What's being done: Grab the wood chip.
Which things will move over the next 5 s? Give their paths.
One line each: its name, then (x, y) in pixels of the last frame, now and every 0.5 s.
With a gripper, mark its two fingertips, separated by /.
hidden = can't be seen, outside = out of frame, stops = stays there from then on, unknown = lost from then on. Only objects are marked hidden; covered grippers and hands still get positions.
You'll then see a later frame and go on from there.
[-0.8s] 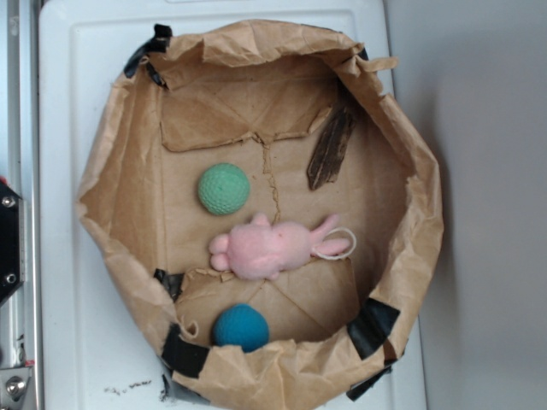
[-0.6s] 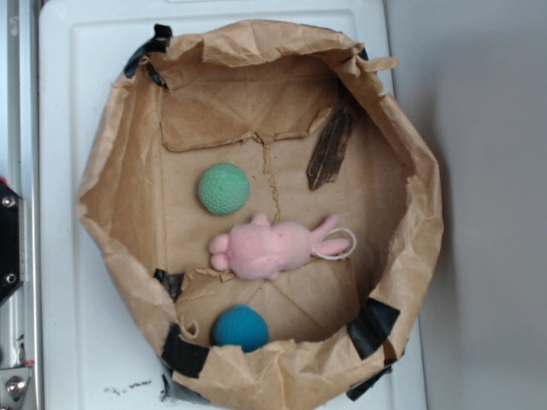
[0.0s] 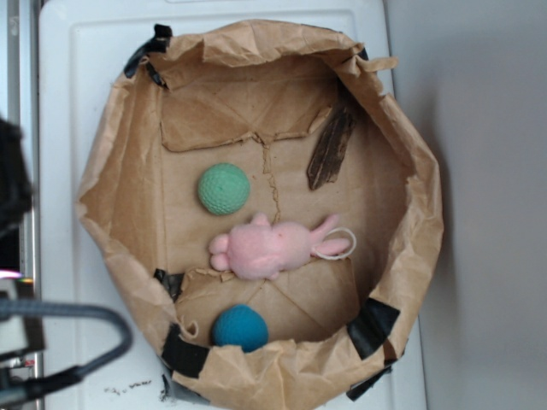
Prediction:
black robot gripper: outside (107, 235)/(184, 218) (107, 235)/(184, 218) (161, 222)/(238, 202) (219, 202)/(298, 179) (269, 183)/(349, 158) (303, 175)/(385, 149) (277, 186)/(361, 162) (228, 191)/(314, 164) (238, 174)/(319, 141) (273, 158)/(352, 124)

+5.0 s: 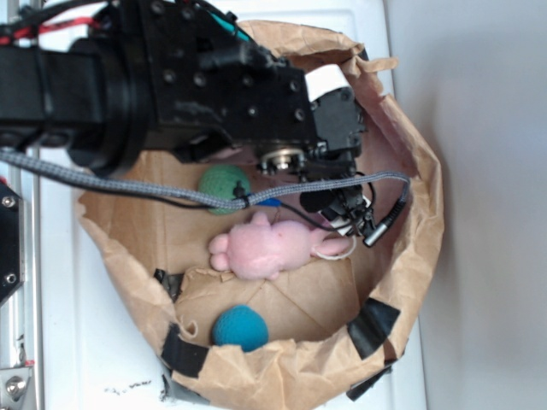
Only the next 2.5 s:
green dimpled ball: (223, 189) (223, 189) (226, 186) (235, 179) (243, 172) (250, 167)
black robot gripper: (273, 158)/(352, 124) (276, 158)/(352, 119) (285, 159)/(353, 122) (302, 160)/(354, 140) (319, 161)/(356, 158) (333, 162)/(357, 173)

